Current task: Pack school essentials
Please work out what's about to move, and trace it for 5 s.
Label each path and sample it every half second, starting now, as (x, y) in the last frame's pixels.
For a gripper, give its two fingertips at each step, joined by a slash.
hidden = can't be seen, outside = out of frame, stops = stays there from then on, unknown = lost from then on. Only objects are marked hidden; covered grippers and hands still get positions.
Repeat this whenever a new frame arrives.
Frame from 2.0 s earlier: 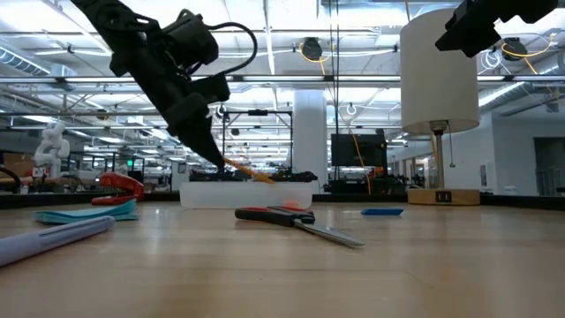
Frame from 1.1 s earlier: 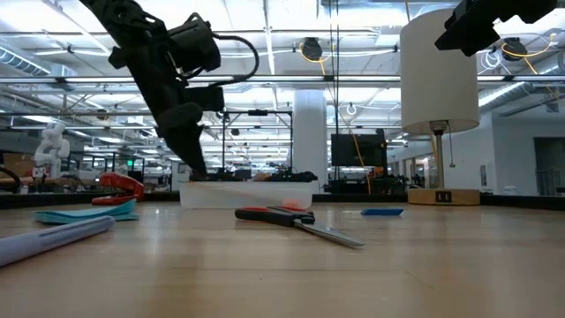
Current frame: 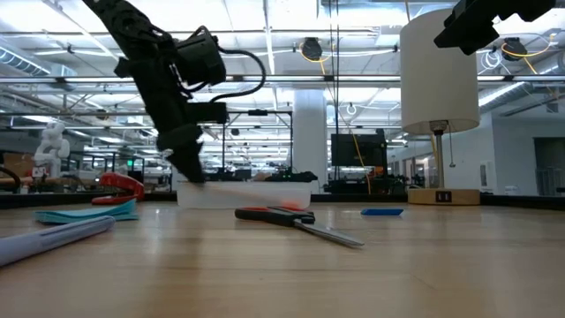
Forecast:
light gray pen: (49, 239) (49, 239) (49, 239) (49, 239) (49, 239) (49, 239) (49, 239) (49, 239) (57, 242) (118, 217) (215, 140)
robot's left gripper: (205, 190)/(205, 191) (205, 193)/(205, 194) (211, 189)/(211, 191) (218, 172)/(220, 173) (234, 109)/(233, 105) (183, 68)/(156, 57) (131, 161)/(74, 163) (108, 216)/(47, 222) (103, 245)/(60, 251) (117, 240)/(100, 243) (214, 133)/(208, 135)
robot's right gripper: (468, 14)/(440, 40) (468, 14)/(440, 40) (468, 15)/(440, 40) (463, 17)/(437, 42) (431, 65)/(415, 81) (435, 79)/(415, 94) (435, 79)/(414, 93) (437, 83)/(416, 96) stops

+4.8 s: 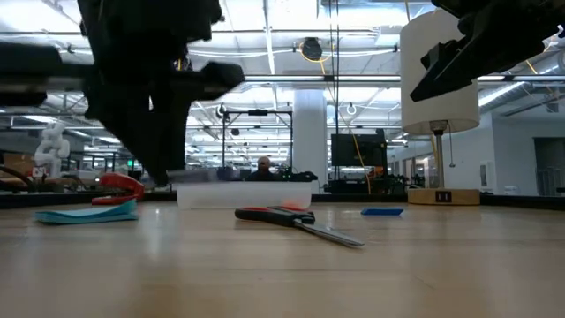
light gray pen: (194, 176) (247, 86) (265, 98) (257, 130) (248, 149) (240, 161) (239, 172) (243, 182) hidden hidden hidden
robot's left gripper: (179, 181)/(171, 183) (243, 93)/(240, 94) (263, 102)/(263, 102) (256, 135)/(257, 136) (243, 159)/(243, 160) (233, 170)/(233, 171) (230, 183)/(230, 184) (228, 191)/(229, 193) (233, 185)/(235, 189) (255, 152)/(258, 153) (251, 138)/(252, 139)
robot's right gripper: (438, 83)/(416, 96) (438, 84)/(416, 96) (438, 84)/(416, 96) (439, 86)/(417, 98) (439, 86)/(417, 98) (439, 86)/(417, 98) (438, 85)/(417, 97) (438, 85)/(416, 97) (438, 85)/(416, 97) (424, 88)/(409, 97) (411, 131)/(401, 133)

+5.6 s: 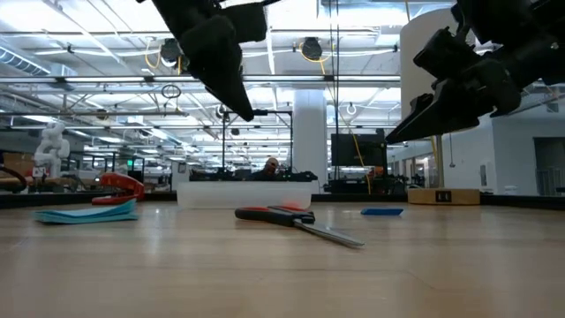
black and red scissors: (294, 222) (294, 222) (294, 222) (295, 222) (305, 206) (311, 176) (300, 95) (287, 91) (271, 103) (254, 114) (239, 136)
robot's left gripper: (252, 119)/(252, 118) (272, 119)/(263, 121) (254, 191)/(244, 197) (254, 216)/(246, 223) (250, 223)/(249, 224) (256, 184)/(256, 184) (253, 103)/(252, 103) (249, 101)/(248, 101) (239, 111)/(240, 111) (228, 119)/(228, 120) (225, 128)/(226, 128)

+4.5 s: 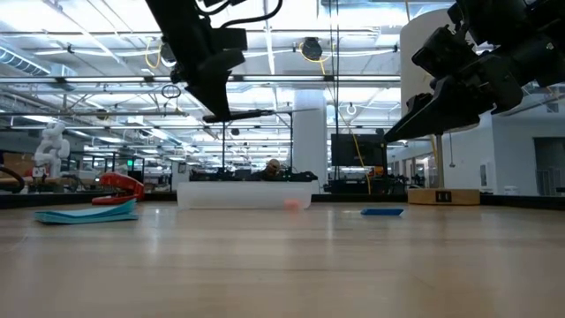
black and red scissors: (254, 114) (239, 136) (224, 159) (221, 178) (222, 186) (225, 196) stops
robot's left gripper: (228, 119)/(228, 120) (225, 128)/(226, 128) (217, 160)/(219, 160) (214, 179)/(216, 179) (221, 186)/(223, 186) (221, 186)/(225, 186) (221, 179)/(227, 179) (244, 131)/(249, 129) (236, 88)/(239, 85) (225, 73)/(227, 68) (234, 45)/(232, 38)
robot's right gripper: (399, 132)/(388, 136) (399, 132)/(388, 136) (398, 129)/(387, 134) (397, 129)/(387, 133) (398, 129)/(387, 134) (398, 129)/(387, 133) (397, 129)/(387, 134) (400, 140)/(390, 143) (398, 181)/(388, 178) (394, 201)/(385, 196) (394, 211)/(388, 208)

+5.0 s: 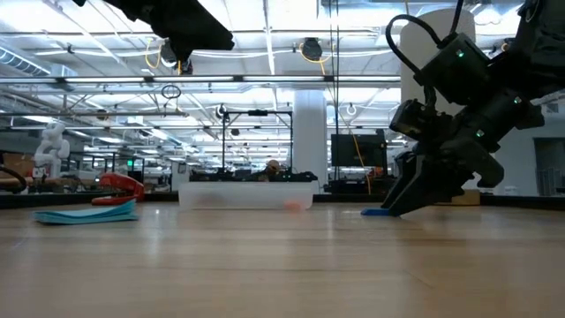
blue eraser: (382, 212) (380, 198) (375, 171) (371, 135) (369, 111) (366, 93) (368, 84) (368, 83) (371, 69) stops
robot's left gripper: (234, 45)/(232, 38) (234, 45)/(233, 38) (236, 39)/(235, 32) (256, 26)/(253, 22) (280, 31)/(275, 26) (313, 41)/(308, 43) (346, 62)/(345, 70) (355, 60)/(354, 70) (355, 61)/(354, 72) (358, 51)/(358, 61) (358, 53)/(358, 57)
robot's right gripper: (394, 211)/(388, 208) (392, 210)/(389, 208) (385, 186)/(381, 185) (383, 126)/(378, 131) (378, 100)/(373, 108) (374, 88)/(370, 97) (379, 78)/(374, 88) (379, 78)/(374, 88) (378, 63)/(372, 75) (378, 60)/(372, 72) (378, 58)/(372, 70)

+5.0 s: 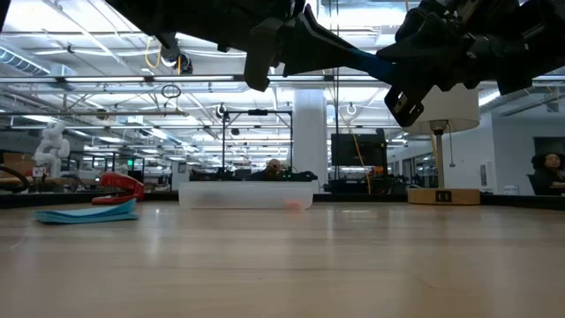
blue eraser: (371, 64) (370, 64) (364, 60) (338, 38) (341, 37) (343, 25) (344, 29) (344, 34) (344, 33) (344, 34) (343, 42)
robot's left gripper: (358, 53)/(358, 57) (365, 56)/(366, 60) (361, 51)/(362, 52) (339, 37)/(341, 34) (343, 27)/(343, 22) (341, 19)/(341, 12) (341, 31)/(342, 25) (343, 26)/(344, 20) (342, 31)/(343, 24) (341, 35)/(343, 22) (302, 38)/(308, 6)
robot's right gripper: (378, 58)/(372, 70) (377, 55)/(371, 67) (385, 40)/(368, 69) (391, 24)/(382, 28) (401, 63)/(395, 30) (383, 51)/(382, 17) (375, 44)/(376, 10) (352, 52)/(351, 33) (352, 47)/(352, 26) (353, 42)/(352, 37) (353, 46)/(353, 42)

